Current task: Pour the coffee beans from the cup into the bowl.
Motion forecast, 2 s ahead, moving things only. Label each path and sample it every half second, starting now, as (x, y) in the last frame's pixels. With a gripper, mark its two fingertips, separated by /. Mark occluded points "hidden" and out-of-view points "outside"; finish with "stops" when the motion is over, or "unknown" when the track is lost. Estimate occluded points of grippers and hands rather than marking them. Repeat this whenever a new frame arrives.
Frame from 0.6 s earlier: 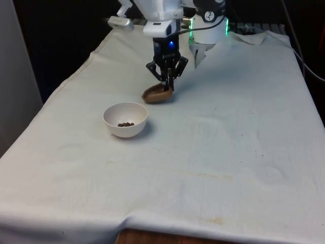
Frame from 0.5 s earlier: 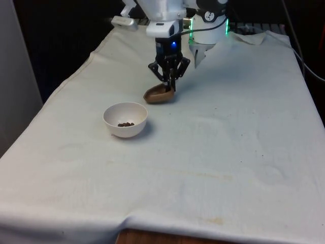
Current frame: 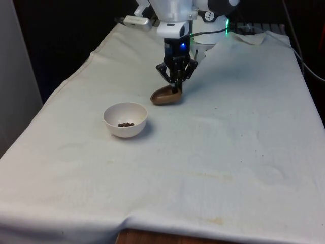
black robot gripper: (175, 93)/(180, 92) (169, 92)/(188, 88) (168, 90)/(195, 84) (171, 85)/(199, 80) (172, 80)/(202, 76)

